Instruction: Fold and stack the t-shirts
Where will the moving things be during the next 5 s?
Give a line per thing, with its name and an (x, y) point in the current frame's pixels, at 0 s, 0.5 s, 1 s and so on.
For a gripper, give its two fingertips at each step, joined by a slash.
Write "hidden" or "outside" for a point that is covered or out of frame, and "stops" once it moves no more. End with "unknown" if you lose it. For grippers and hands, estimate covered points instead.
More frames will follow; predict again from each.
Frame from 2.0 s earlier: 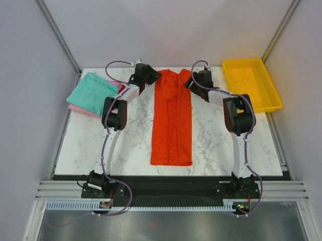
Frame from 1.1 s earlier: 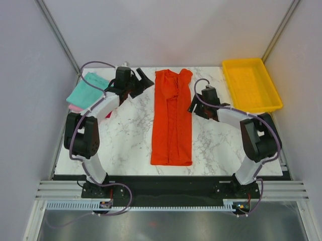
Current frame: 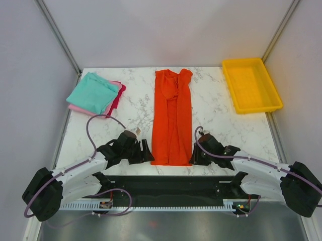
orange t-shirt: (172, 118) (172, 118) (172, 118) (173, 114) (173, 105) (173, 101) (173, 98) stops
robot's left gripper: (143, 161)/(154, 159) (149, 162)/(155, 161) (153, 162)/(153, 162) (157, 149)/(157, 149) (158, 124)/(158, 124) (158, 104)/(158, 104) (156, 92)/(159, 90) (150, 103)/(160, 95) (149, 126)/(156, 121) stops
robot's right gripper: (190, 162)/(194, 162) (190, 163)/(190, 163) (190, 163)/(190, 163) (189, 147)/(189, 147) (192, 124)/(192, 124) (192, 104)/(192, 104) (191, 93)/(192, 93) (187, 98)/(198, 101) (191, 123)/(197, 125) (189, 124)/(194, 125) (189, 123)/(192, 124)

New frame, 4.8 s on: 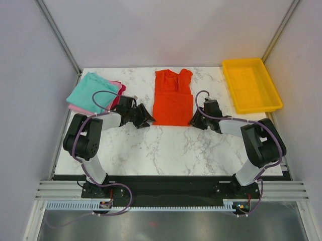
orange t-shirt: (173, 98) (173, 98) (173, 98) (173, 99) (171, 101) (170, 106) (170, 108) (170, 108) (170, 104) (169, 103) (168, 102)
robot's left gripper: (150, 125)/(155, 121) (152, 125)/(156, 123) (155, 124)/(155, 124) (154, 123)/(154, 123) (154, 119)/(154, 119) (155, 117)/(155, 117) (151, 121)/(151, 121) (149, 111)/(149, 111) (150, 94)/(150, 94) (143, 91)/(151, 80) (139, 105)/(149, 95)
robot's right gripper: (189, 123)/(193, 125) (190, 123)/(191, 124) (191, 124)/(191, 124) (191, 123)/(191, 123) (193, 118)/(193, 118) (197, 114)/(197, 114) (196, 112)/(196, 112) (193, 102)/(193, 102) (188, 87)/(188, 87) (177, 76)/(186, 80) (183, 93)/(192, 97)

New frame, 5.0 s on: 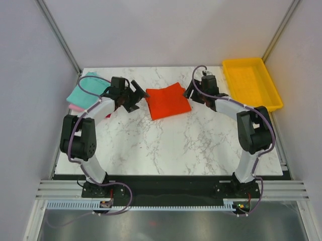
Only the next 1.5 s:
robot's left gripper: (139, 107)/(148, 97) (137, 123)/(147, 114) (132, 115)/(143, 110) (120, 116)/(130, 114)
robot's right gripper: (184, 95)/(193, 98) (188, 117)/(198, 121) (197, 101)/(209, 103) (207, 105)/(221, 108)

